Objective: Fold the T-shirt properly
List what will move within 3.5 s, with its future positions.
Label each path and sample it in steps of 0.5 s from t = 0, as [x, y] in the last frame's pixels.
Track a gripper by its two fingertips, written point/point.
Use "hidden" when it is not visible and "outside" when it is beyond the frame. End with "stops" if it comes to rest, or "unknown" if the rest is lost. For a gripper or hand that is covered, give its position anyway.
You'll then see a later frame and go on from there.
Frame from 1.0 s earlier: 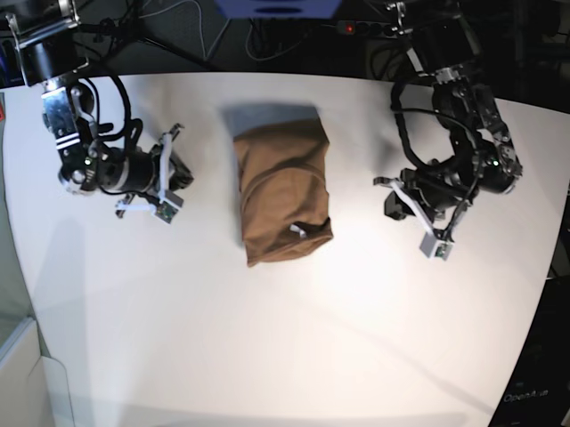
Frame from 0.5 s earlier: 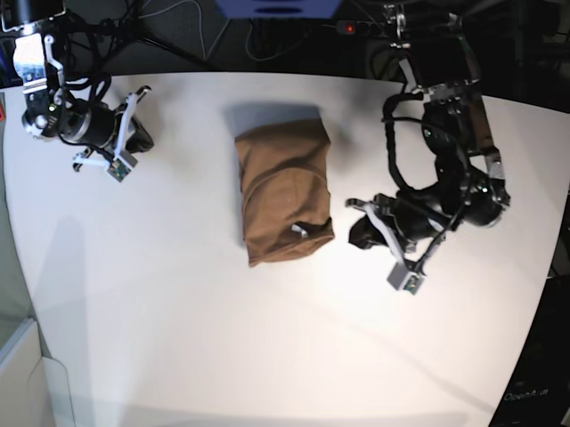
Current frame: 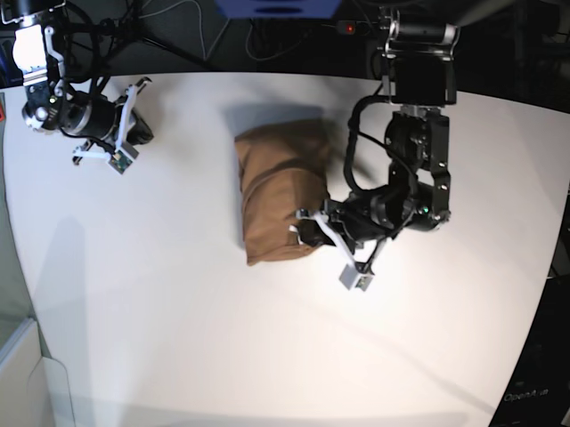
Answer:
robot's left gripper: [308, 238]/[307, 238] [312, 270]/[311, 270] [333, 266]/[332, 266] [469, 238]/[468, 238] [490, 105]/[489, 105] [408, 21]/[407, 20] [359, 26]/[358, 26] [366, 47]/[365, 47]
robot's right gripper: [152, 138]/[152, 138] [152, 138]/[151, 138] [142, 138]/[142, 138] [109, 106]/[108, 106] [133, 23]/[133, 24] outside [158, 22]/[157, 22] [173, 24]/[173, 24]

